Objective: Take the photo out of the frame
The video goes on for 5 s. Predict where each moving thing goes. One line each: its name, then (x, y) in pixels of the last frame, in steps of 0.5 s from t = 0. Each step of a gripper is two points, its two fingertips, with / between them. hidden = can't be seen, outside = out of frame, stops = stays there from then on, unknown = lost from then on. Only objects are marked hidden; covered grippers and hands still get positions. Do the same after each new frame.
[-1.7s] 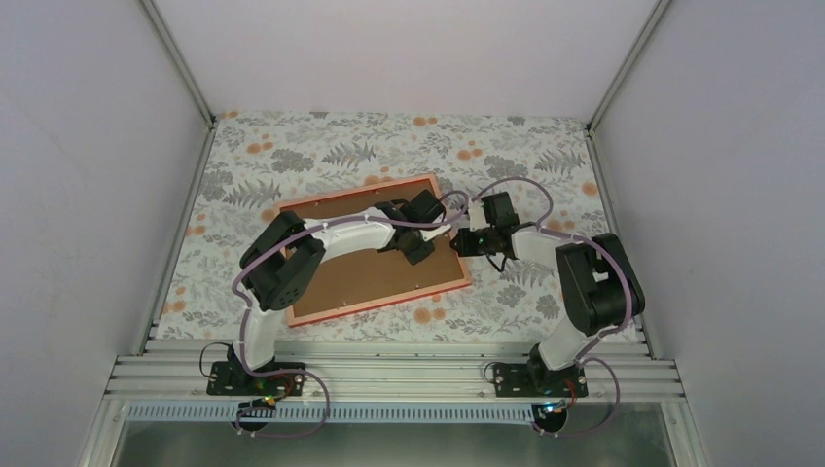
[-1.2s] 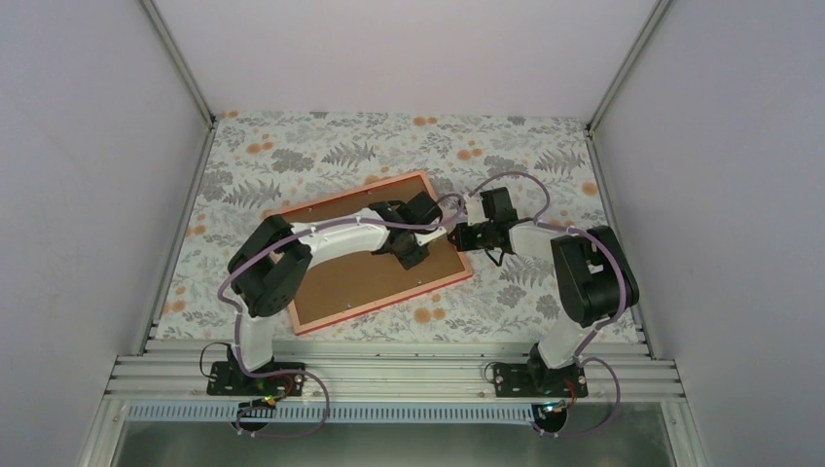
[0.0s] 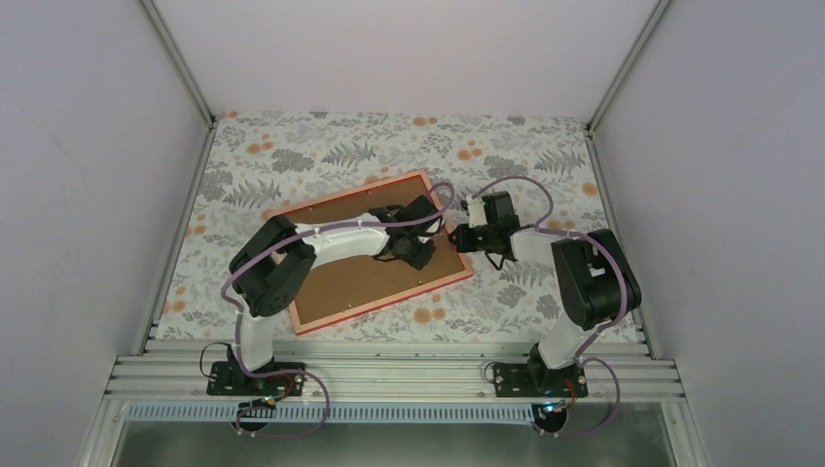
wooden picture frame: (366, 248) (366, 248) (366, 248) (373, 243) (396, 226) (414, 221) (404, 222) (387, 218) (379, 215) stops
yellow-handled screwdriver: (432, 233) (432, 233) (423, 235) (399, 237) (367, 234) (357, 236) (354, 237) (349, 235) (343, 232) (349, 232) (356, 233)
robot's left gripper: (420, 254)/(424, 257) (420, 252)/(424, 255) (413, 254)/(418, 257) (388, 255)/(393, 257) (363, 254)/(368, 255) (350, 251)/(356, 252) (349, 252)/(354, 253) (348, 251)/(353, 251) (337, 246)/(343, 246) (344, 244)/(349, 245) (351, 247)/(356, 248)
robot's right gripper: (451, 237)/(453, 237) (451, 237)/(453, 237) (451, 237)/(453, 237) (457, 239)/(459, 239) (475, 245)/(477, 246) (485, 261)/(486, 262) (457, 266)/(469, 274) (408, 286)/(425, 289) (408, 253)/(429, 250) (435, 204)/(453, 200) (431, 196)/(444, 191)

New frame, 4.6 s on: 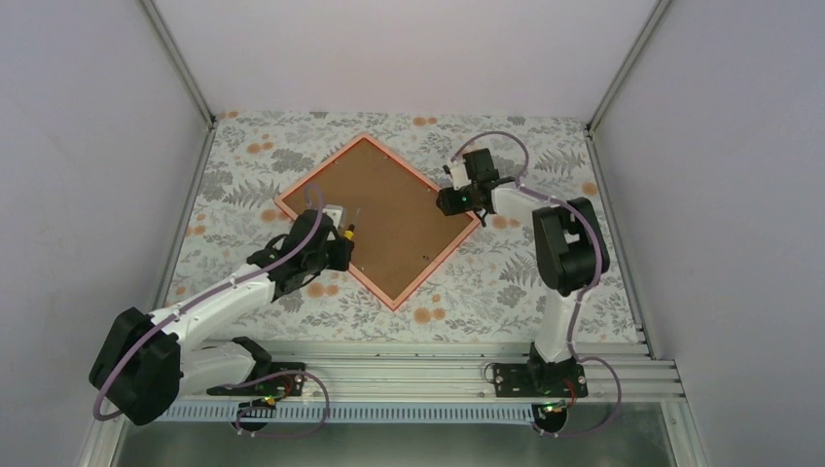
wooden picture frame: (379, 215) (379, 215) (376, 221) (385, 224) (387, 235) stops
yellow-handled screwdriver: (351, 232) (357, 233) (365, 240) (384, 245) (392, 249) (411, 255) (431, 257) (437, 258) stops
robot's left gripper: (347, 244)/(352, 244) (353, 246)/(358, 247) (361, 252)/(365, 254) (379, 257)/(384, 259) (385, 260)/(390, 262) (405, 266)/(409, 268) (424, 271)/(429, 273) stops
robot's right gripper: (437, 203)/(452, 199) (433, 195)/(443, 191) (442, 210)/(445, 209) (452, 231)/(454, 231) (450, 251)/(453, 251) (449, 266)/(457, 267) stops

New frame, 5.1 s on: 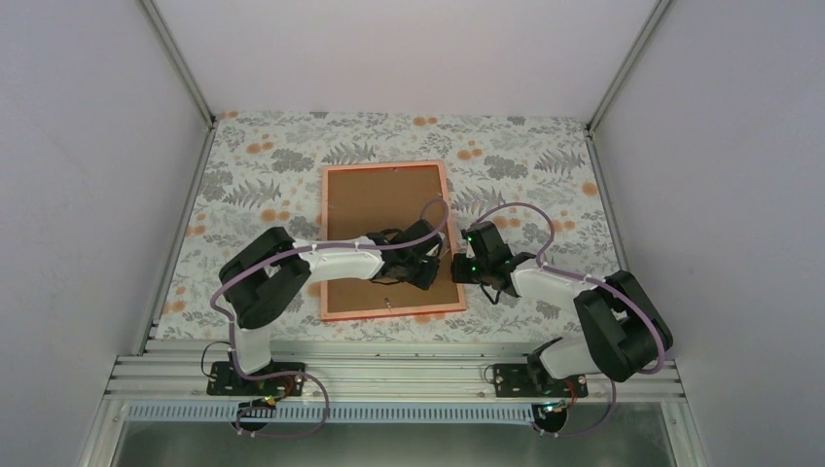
yellow-handled screwdriver: (438, 258) (438, 258) (440, 258) (432, 256) (428, 253) (423, 247) (429, 251) (429, 251) (432, 251) stops
robot's left gripper: (427, 275)/(432, 277) (427, 274)/(431, 277) (427, 272)/(431, 274) (421, 272)/(426, 273) (420, 270)/(425, 271) (419, 263)/(424, 263) (422, 269)/(426, 270) stops

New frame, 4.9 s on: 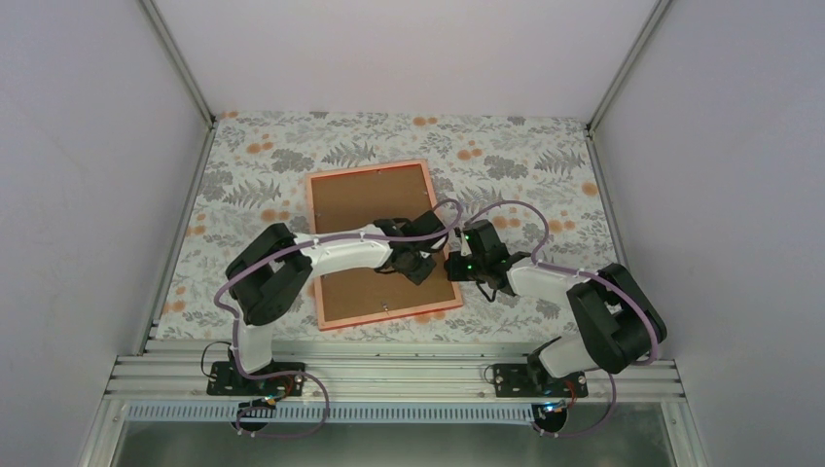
yellow-handled screwdriver: (434, 255) (432, 257) (425, 258) (411, 254) (399, 234) (403, 213) (411, 203) (417, 200) (420, 198) (422, 201) (423, 205)
robot's left gripper: (417, 266)/(421, 270) (414, 267)/(418, 271) (409, 268)/(414, 271) (394, 265)/(398, 268) (384, 249)/(389, 251) (394, 226)/(398, 228) (402, 219)/(406, 221) (402, 216)/(406, 219) (404, 213)/(408, 216) (405, 217)/(409, 220) (404, 221)/(408, 224)
robot's right gripper: (445, 265)/(448, 265) (445, 265)/(448, 265) (446, 265)/(448, 265) (450, 270)/(453, 270) (443, 242)/(454, 242) (440, 229)/(449, 229) (440, 229)/(442, 229) stops

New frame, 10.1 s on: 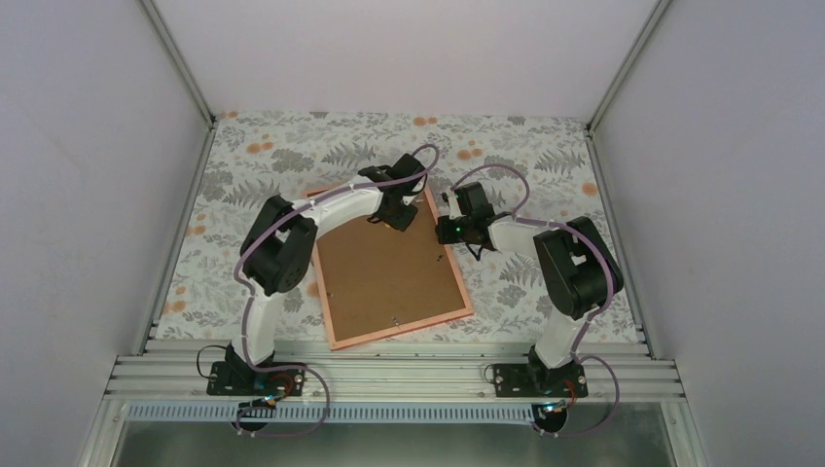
wooden picture frame: (383, 254) (392, 251) (414, 243) (419, 237) (416, 237) (401, 233) (385, 228) (385, 228) (385, 228) (380, 231) (365, 239)
yellow-handled screwdriver: (415, 200) (396, 202) (373, 216) (367, 220) (365, 221) (362, 223) (356, 228) (352, 230) (351, 230) (356, 233) (371, 233)
robot's left gripper: (396, 217)/(400, 219) (375, 219)/(380, 221) (359, 229)/(364, 231) (355, 233)/(360, 234) (355, 233)/(360, 234) (355, 236)/(360, 237) (349, 240)/(354, 240) (351, 242)/(356, 243) (348, 241)/(353, 242) (352, 243)/(357, 243) (369, 245)/(373, 246)
robot's right gripper: (438, 230)/(440, 229) (446, 230)/(447, 230) (478, 245)/(479, 246) (480, 254)/(482, 256) (457, 258)/(470, 269) (427, 273)/(445, 283) (395, 276)/(417, 279) (441, 204)/(466, 205) (451, 204)/(473, 204) (453, 205)/(466, 204) (444, 231)/(454, 230)

